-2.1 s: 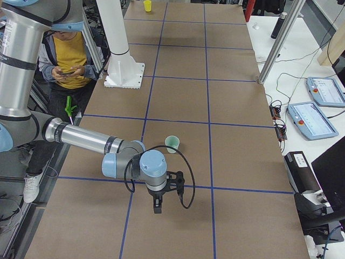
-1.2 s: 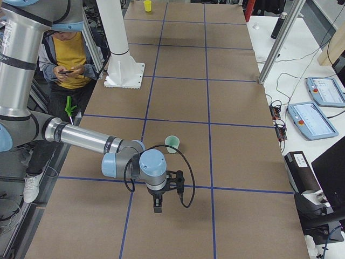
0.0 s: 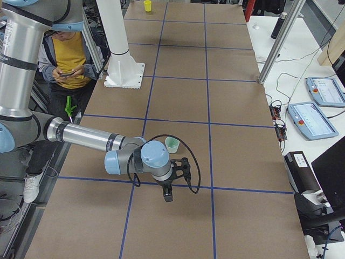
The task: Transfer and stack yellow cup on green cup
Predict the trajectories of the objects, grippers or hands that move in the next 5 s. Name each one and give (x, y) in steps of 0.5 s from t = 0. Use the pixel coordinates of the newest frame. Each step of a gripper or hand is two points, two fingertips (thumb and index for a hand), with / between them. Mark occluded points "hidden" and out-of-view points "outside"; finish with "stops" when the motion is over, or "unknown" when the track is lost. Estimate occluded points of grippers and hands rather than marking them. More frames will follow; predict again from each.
robot's left gripper: outside outside outside outside outside outside outside outside (157, 2)/(163, 1) (153, 5)/(159, 3) (150, 6)/(155, 4)

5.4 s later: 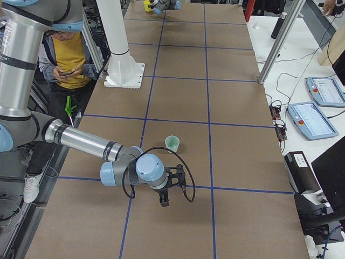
hand on the left: (63, 72)/(67, 77) (64, 69)/(67, 78) (64, 69)/(64, 79) (60, 74)/(58, 83) (56, 78)/(52, 87) (54, 80)/(50, 87) (53, 79)/(50, 86) (52, 79)/(50, 85) (51, 82)/(49, 88) (52, 91)/(49, 98) (53, 100)/(50, 107)
hand on the right: (72, 70)/(68, 76) (75, 70)/(69, 76) (75, 74)/(70, 80) (73, 84)/(70, 91) (70, 94)/(71, 102) (64, 94)/(65, 103) (55, 89)/(57, 96) (47, 83)/(49, 90) (45, 78)/(45, 85) (57, 93)/(60, 100) (67, 104)/(73, 111)
robot's left gripper: (148, 6)/(153, 3) (147, 5)/(151, 2) (146, 5)/(150, 2) (145, 5)/(149, 2) (144, 5)/(148, 2) (144, 4)/(147, 2) outside outside outside outside outside

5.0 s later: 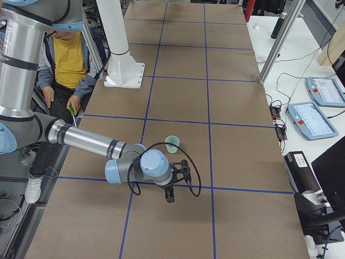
yellow cup: hidden hidden hidden (219, 9) (204, 29) (189, 48) (188, 50) (187, 52) stops
hand on the left: (53, 100)/(49, 107) (58, 100)/(55, 107) (64, 101)/(60, 108) (69, 101)/(66, 108) stops
hand on the right: (68, 106)/(74, 114) (62, 85)/(65, 89) (56, 65)/(56, 65) (50, 44)/(47, 40) (56, 44)/(52, 40) (61, 45)/(58, 41) (61, 43)/(57, 39) (60, 41)/(56, 37) (59, 40)/(55, 35) (60, 41)/(58, 35) (62, 41)/(60, 35)
robot's left gripper: outside outside outside (221, 8)/(220, 12) (207, 35)/(203, 38) (193, 47)/(186, 50) (191, 48)/(182, 51) (191, 50)/(183, 53) stops
robot's right gripper: (168, 177)/(172, 196) (172, 175)/(175, 194) (178, 169)/(180, 188) (185, 160)/(190, 179) (194, 141)/(202, 159) (206, 110)/(213, 127) (211, 75)/(215, 90) (201, 52)/(203, 66) (194, 44)/(195, 57) (190, 48)/(190, 60) (187, 53)/(189, 64)

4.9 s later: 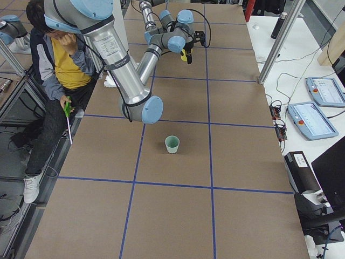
yellow cup: (186, 53) (186, 53) (186, 53) (186, 53) (186, 53) (187, 54) (187, 54) (188, 55) (194, 57) (206, 75) (211, 96)
robot's left gripper: (192, 52)/(184, 55) (192, 52)/(184, 55) (192, 52)/(184, 55) (192, 52)/(184, 55) (192, 52)/(184, 55) (193, 50)/(182, 54) (193, 50)/(182, 54) (193, 50)/(182, 54) (193, 50)/(182, 54) (196, 48)/(185, 53) (214, 38)/(204, 45)
robot's right gripper: (187, 53)/(189, 63) (187, 56)/(188, 63) (186, 56)/(188, 62) (186, 54)/(188, 60) (186, 56)/(187, 59) (187, 57)/(187, 57) (187, 57)/(187, 58) (190, 58)/(190, 58) (199, 62)/(199, 62) (213, 76)/(213, 77) (214, 101)/(215, 101)

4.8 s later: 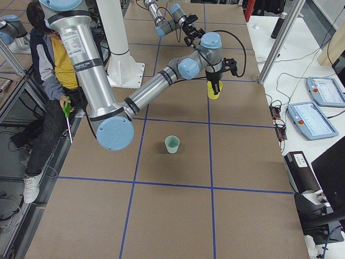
yellow cup: (214, 90) (207, 107) (200, 120) (193, 123) (188, 126) (181, 130) (175, 133) (172, 136) (171, 138) stops
robot's left gripper: (205, 44)/(195, 49) (226, 25)/(218, 32) outside/(219, 6) outside outside outside stops
robot's right gripper: (216, 91)/(216, 92) (211, 114)/(211, 115) (201, 125)/(201, 125) (194, 127)/(194, 128) (191, 130)/(191, 131) (186, 131)/(186, 132) (175, 138)/(175, 139) (172, 139)/(173, 140) (172, 143)/(172, 143) stops

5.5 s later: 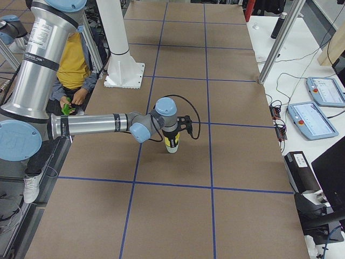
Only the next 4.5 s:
robot's right gripper: (173, 143)/(173, 144) (174, 145)/(174, 146) (175, 145)/(175, 146) (174, 143)/(175, 148) (174, 137)/(177, 151) (175, 147)/(177, 162) (176, 163)/(177, 181) (174, 172)/(178, 190) (171, 174)/(174, 193) (170, 175)/(173, 194)

